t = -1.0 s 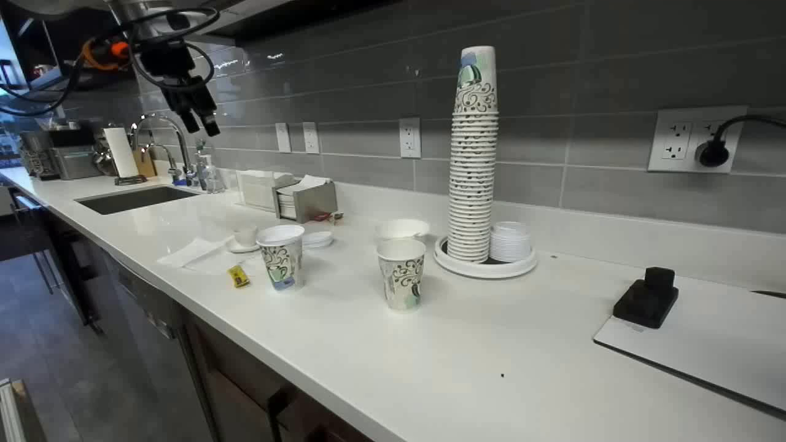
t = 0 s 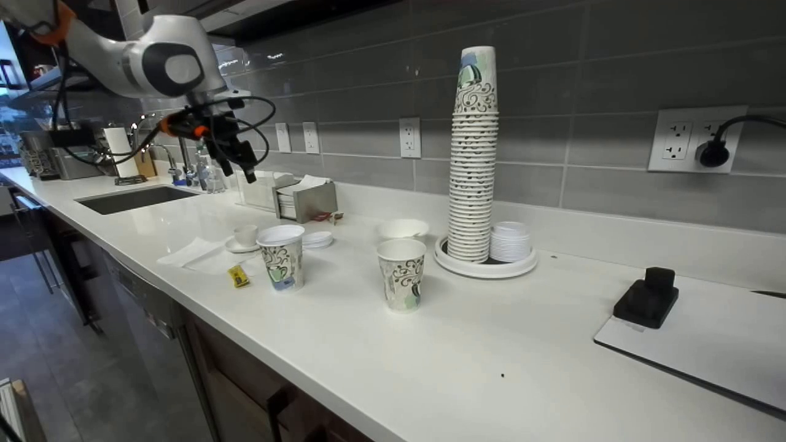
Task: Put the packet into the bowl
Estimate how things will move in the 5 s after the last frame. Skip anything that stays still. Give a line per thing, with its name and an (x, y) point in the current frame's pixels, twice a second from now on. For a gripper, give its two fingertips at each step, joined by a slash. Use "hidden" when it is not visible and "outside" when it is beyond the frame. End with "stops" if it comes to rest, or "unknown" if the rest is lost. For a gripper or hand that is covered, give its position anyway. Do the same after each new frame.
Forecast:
yellow packet: (332, 219) (332, 219) (332, 219) (332, 219) (332, 219) (332, 220) (331, 211) (352, 182) (389, 184) (391, 201) (394, 205)
gripper: (252, 181)/(231, 175) (279, 206)/(259, 200) (303, 201)/(281, 196) (329, 210)/(306, 205) (338, 222)/(318, 217) (335, 219)/(327, 217) (329, 218)/(329, 218) (347, 172)/(346, 172) (385, 182)/(384, 182) (386, 203)/(386, 202) (389, 204)/(386, 199)

